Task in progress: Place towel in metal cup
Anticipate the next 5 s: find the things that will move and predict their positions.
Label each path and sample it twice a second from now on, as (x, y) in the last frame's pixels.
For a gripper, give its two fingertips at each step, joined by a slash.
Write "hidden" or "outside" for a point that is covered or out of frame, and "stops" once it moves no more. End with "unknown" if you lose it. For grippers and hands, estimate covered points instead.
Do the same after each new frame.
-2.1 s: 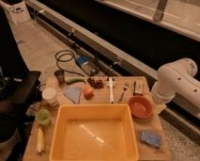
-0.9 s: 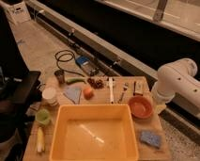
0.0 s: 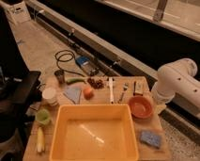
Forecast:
robot's right gripper: (155, 114)/(150, 96) (154, 116)/(144, 97) (144, 106)/(131, 88) (134, 103)/(121, 86) (134, 96)/(120, 81) (115, 91)/(100, 79) (105, 94)/(90, 83) (104, 93)/(89, 83) (94, 93)/(80, 82) (82, 96)/(69, 85) (83, 95)/(70, 84)

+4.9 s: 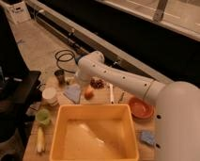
blue-gray towel: (73, 94) (73, 94) (73, 94) (73, 94) (73, 94) (70, 93) (69, 92) (69, 91) (71, 82) (74, 66) (64, 56)
robot's right gripper: (83, 95)/(70, 85) (80, 96)/(68, 86) (80, 97)/(68, 87) (81, 99)/(69, 90) (79, 102)/(68, 94) (75, 100)/(71, 97) (73, 99)/(72, 99) (73, 98)/(72, 97) (72, 85)/(71, 85) (72, 68)/(71, 67) (64, 55)/(63, 54)

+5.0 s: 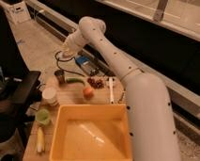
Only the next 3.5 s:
blue-gray towel: (64, 56) (63, 57) (61, 60) (59, 64) (57, 67) (58, 69) (58, 71) (58, 73)
robot's right gripper: (64, 55)/(63, 54) (61, 56)/(60, 55) (58, 56)/(57, 55) (55, 63)/(54, 62) (55, 69)/(54, 68) (56, 74)/(55, 73) (63, 79)/(60, 77) (65, 79)/(54, 71)

